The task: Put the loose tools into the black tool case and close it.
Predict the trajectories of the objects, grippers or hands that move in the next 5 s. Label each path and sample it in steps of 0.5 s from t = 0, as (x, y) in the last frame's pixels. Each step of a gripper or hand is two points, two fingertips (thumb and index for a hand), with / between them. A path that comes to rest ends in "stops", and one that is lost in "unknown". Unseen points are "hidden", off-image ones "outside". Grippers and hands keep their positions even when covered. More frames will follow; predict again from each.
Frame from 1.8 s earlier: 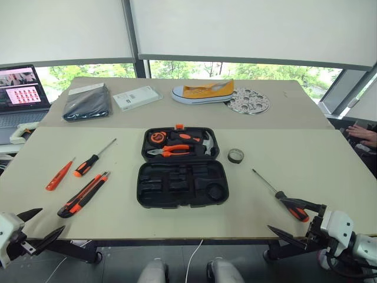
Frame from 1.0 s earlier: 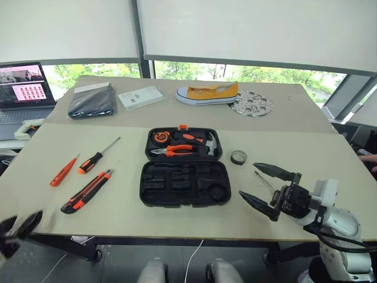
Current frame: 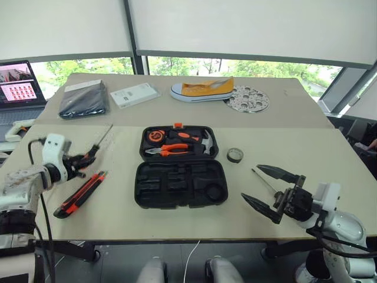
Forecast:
black and orange screwdriver: (95, 149) (162, 167) (164, 166) (166, 167) stops
black and orange screwdriver: (280, 196) (280, 196) (280, 196) (280, 196) (280, 196) (280, 196) (280, 196) (280, 196) (268, 174) (216, 169) (193, 171)
left gripper: (92, 156)/(96, 159) (150, 166)/(150, 175) (154, 165)/(154, 171) (161, 166)/(160, 171) (167, 167)/(167, 170) (155, 178)/(156, 193) (139, 190)/(140, 221) (149, 185)/(151, 218) (150, 180)/(156, 210) (132, 178)/(144, 203) (123, 178)/(137, 201)
right gripper: (256, 166)/(241, 193) (256, 159)/(243, 189) (251, 161)/(239, 189) (252, 159)/(239, 186) (254, 157)/(239, 183) (291, 183)/(271, 203) (337, 215)/(310, 228) (302, 200)/(285, 212) (281, 179)/(271, 188) (228, 169)/(225, 176) (202, 167)/(202, 174)

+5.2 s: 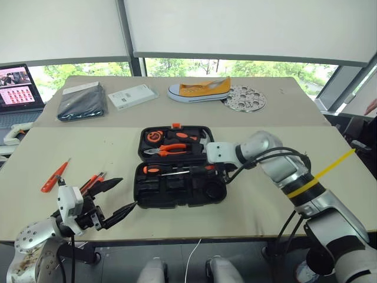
orange voltage tester pen: (57, 176) (57, 176) (57, 176) (53, 178) (52, 178) (52, 178) (58, 170) (97, 153) (156, 181) (160, 180) (160, 181)
left gripper: (123, 179)/(137, 202) (124, 176)/(138, 199) (120, 178)/(135, 200) (75, 181)/(97, 198) (43, 190)/(66, 199) (52, 180)/(67, 184) (60, 169)/(69, 170) (94, 149)/(100, 155) (153, 177)/(153, 186) (156, 176)/(156, 185) (159, 176)/(158, 185)
right gripper: (201, 167)/(201, 174) (197, 158)/(197, 176) (186, 168)/(186, 174) (195, 157)/(193, 170) (212, 151)/(206, 175) (222, 151)/(213, 179) (230, 153)/(218, 184) (237, 159)/(226, 191) (242, 165)/(234, 196) stops
hand on the left: (371, 110)/(365, 114) (362, 112)/(353, 112) outside outside outside outside outside (374, 120)/(370, 118) (366, 121)/(356, 121) (362, 124)/(343, 115) (360, 126)/(345, 121)

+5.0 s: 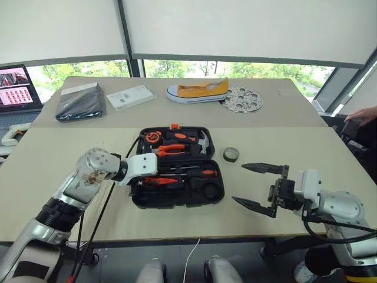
orange and black utility knife: hidden (80, 196) (80, 196) hidden (81, 193) (86, 184) (91, 175) (154, 180) (162, 188) (171, 196) (170, 197)
left gripper: (159, 176)/(158, 185) (161, 155)/(166, 176) (162, 175)/(162, 181) (110, 179)/(119, 188) (47, 189)/(66, 202) (69, 178)/(84, 189) (91, 168)/(101, 175) (155, 175)/(156, 186) (164, 182)/(165, 189) (174, 188)/(174, 192) (176, 193)/(177, 198)
right gripper: (241, 166)/(232, 197) (240, 167)/(232, 199) (240, 169)/(231, 199) (237, 169)/(228, 199) (233, 167)/(225, 197) (231, 167)/(223, 198) (229, 167)/(220, 199) (237, 168)/(228, 200) (239, 170)/(229, 201) (240, 172)/(230, 202) (238, 175)/(228, 205)
hand on the right: outside (358, 140)/(349, 145) (352, 130)/(347, 135) (349, 125)/(345, 130) (350, 129)/(345, 133) (353, 130)/(346, 134) (356, 131)/(347, 134) (353, 139)/(347, 143) stops

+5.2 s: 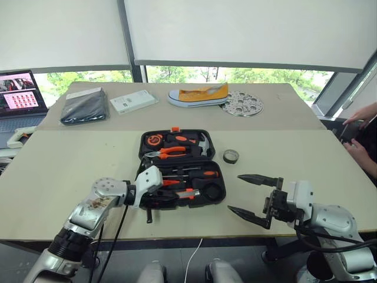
roll of black tape: (232, 155) (232, 155) (232, 155) (232, 155) (232, 155) (232, 155) (232, 155) (226, 154) (218, 173) (214, 188) (211, 189)
left gripper: (177, 195)/(178, 200) (181, 188)/(182, 191) (182, 187)/(183, 190) (163, 172)/(166, 183) (136, 161)/(143, 180) (124, 165)/(134, 187) (138, 162)/(148, 186) (139, 167)/(149, 192) (139, 172)/(148, 198) (133, 169)/(146, 193) (121, 162)/(126, 170)
right gripper: (237, 176)/(227, 206) (237, 178)/(227, 207) (237, 179)/(227, 207) (251, 176)/(238, 202) (271, 173)/(255, 195) (266, 164)/(253, 183) (233, 153)/(228, 169) (226, 156)/(222, 165) (218, 175)/(214, 183) (212, 181)/(212, 196) (224, 164)/(223, 173)
hand on the left: (360, 128)/(343, 124) (363, 129)/(347, 123) (363, 127)/(347, 121) (363, 126)/(347, 120) (361, 125)/(344, 120) (359, 124)/(342, 119) (362, 122)/(346, 117) (360, 120)/(345, 115) stops
hand on the right: (352, 140)/(343, 144) (356, 140)/(348, 144) (356, 139)/(349, 143) (355, 138)/(347, 142) (354, 137)/(346, 141) (353, 136)/(346, 139) (356, 136)/(349, 139) (354, 134)/(347, 138) stops

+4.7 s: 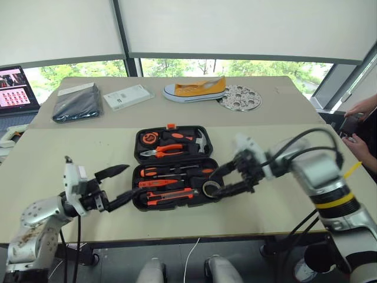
black and orange screwdriver: (166, 170) (166, 170) (172, 172) (184, 185) (182, 185) (181, 185) (181, 185) (183, 175) hidden hidden hidden
black and orange screwdriver: (190, 173) (191, 173) (198, 178) (211, 193) (208, 192) (207, 192) (207, 192) (209, 182) hidden hidden hidden
orange voltage tester pen: (160, 183) (160, 183) (167, 187) (177, 199) (174, 198) (174, 198) (174, 198) (177, 188) hidden hidden hidden
orange and black utility knife: (169, 196) (170, 196) (175, 201) (186, 216) (184, 215) (183, 215) (183, 215) (186, 204) hidden hidden hidden
roll of black tape: (211, 189) (212, 189) (219, 196) (234, 216) (230, 214) (230, 214) (230, 214) (231, 203) hidden hidden hidden
black tool case: (177, 169) (178, 169) (184, 172) (197, 184) (194, 184) (194, 184) (194, 184) (197, 167) (195, 188) (198, 193) (196, 189)
left gripper: (130, 166)/(144, 189) (123, 162)/(124, 164) (146, 166)/(147, 169) (158, 173)/(158, 176) (152, 160)/(152, 162) (162, 157)/(162, 160) (160, 156)/(160, 159) (153, 143)/(155, 147) (137, 178)/(142, 186) (130, 169)/(137, 177) (160, 162)/(161, 165)
right gripper: (210, 176)/(212, 195) (226, 160)/(224, 164) (218, 161)/(218, 165) (233, 176)/(233, 179) (235, 166)/(235, 169) (229, 160)/(229, 163) (226, 160)/(226, 164) (235, 150)/(234, 153) (248, 177)/(244, 186) (255, 195)/(250, 205) (227, 214)/(226, 217)
hand on the left: (359, 121)/(344, 116) (359, 120)/(345, 115) (365, 120)/(350, 116) (368, 120)/(352, 116) (360, 117)/(342, 114) (358, 114)/(339, 112) (359, 116)/(342, 114) (358, 114)/(340, 112) (353, 114)/(335, 114) (358, 121)/(341, 118) (354, 117)/(336, 116)
hand on the right: (353, 134)/(343, 139) (354, 135)/(346, 138) (361, 135)/(353, 139) (364, 136)/(355, 138) (357, 134)/(347, 136) (354, 129)/(343, 132) (356, 129)/(344, 133) (356, 127)/(339, 129) (351, 128)/(332, 128) (358, 132)/(337, 130) (354, 129)/(334, 128)

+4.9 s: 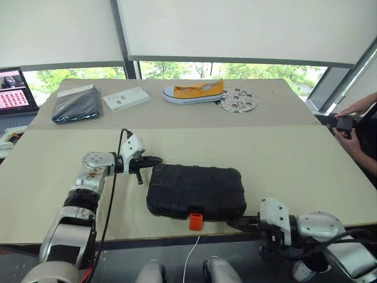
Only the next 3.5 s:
black tool case: (196, 192) (197, 177) (197, 177) (197, 177) (195, 177) (194, 177) (191, 176) (189, 175)
left gripper: (162, 159)/(163, 162) (153, 174)/(153, 177) (171, 175)/(171, 178) (190, 176)/(190, 179) (199, 176)/(199, 179) stops
right gripper: (227, 219)/(226, 223) (225, 190)/(224, 193) (225, 192)/(224, 195) (224, 193)/(224, 196) (221, 192)/(220, 195) (213, 195)/(211, 198) (214, 189)/(213, 192) (215, 184)/(214, 187)
hand on the left: (353, 117)/(335, 116) (355, 118)/(338, 117) (355, 119)/(337, 118) (354, 120)/(337, 119) (350, 124)/(333, 121) (349, 123)/(332, 120) stops
hand on the right: (353, 129)/(333, 128) (356, 128)/(336, 129) (353, 130)/(334, 129) (350, 133)/(333, 130) (345, 134)/(328, 131) (343, 134)/(327, 130) stops

